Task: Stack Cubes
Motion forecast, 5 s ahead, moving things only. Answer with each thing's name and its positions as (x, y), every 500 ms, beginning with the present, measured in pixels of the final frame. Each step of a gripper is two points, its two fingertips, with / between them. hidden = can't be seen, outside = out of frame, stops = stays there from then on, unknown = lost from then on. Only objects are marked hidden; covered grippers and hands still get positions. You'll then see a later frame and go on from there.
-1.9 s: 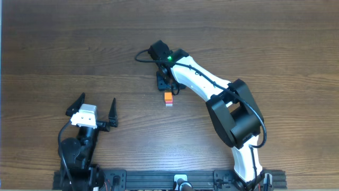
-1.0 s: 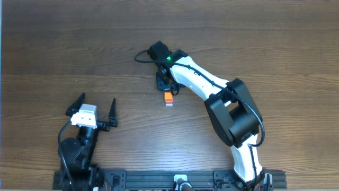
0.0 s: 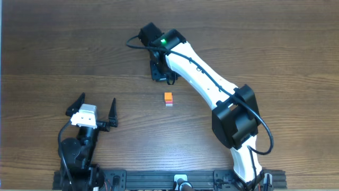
robot's right gripper: (165, 78)/(168, 77) (163, 87)/(166, 87) (167, 94)/(170, 93) stops

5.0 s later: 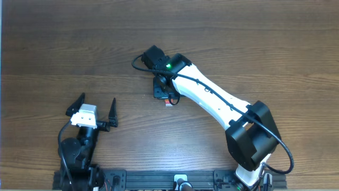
robot's right gripper: (167, 94)/(170, 94) (167, 94)/(170, 94) (164, 94)/(172, 94) (156, 95)/(181, 94) (153, 82)/(179, 81) (157, 73)/(182, 72) (158, 75)/(181, 74) (160, 73)/(182, 72) (162, 74)/(179, 73) (168, 74)/(171, 74) (170, 74)/(171, 74)

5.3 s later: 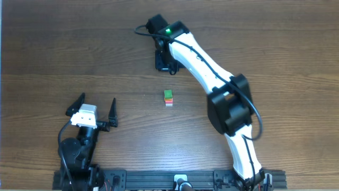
robot's right gripper: (169, 69)/(170, 69) (169, 81)/(171, 80) (165, 93)/(168, 93) (165, 94)/(168, 94) (167, 94)/(170, 94) (167, 94)/(169, 94) (167, 94)/(169, 93) (167, 94)/(169, 94) (165, 95)/(171, 94) (157, 95)/(178, 93) (161, 71)/(186, 70)

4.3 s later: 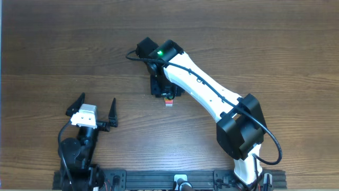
robot's right gripper: (164, 95)/(173, 94) (151, 87)/(177, 84) (203, 47)/(228, 49) (231, 33)/(259, 35) (245, 51)/(276, 54) (240, 81)/(269, 84) (234, 96)/(263, 96) stops

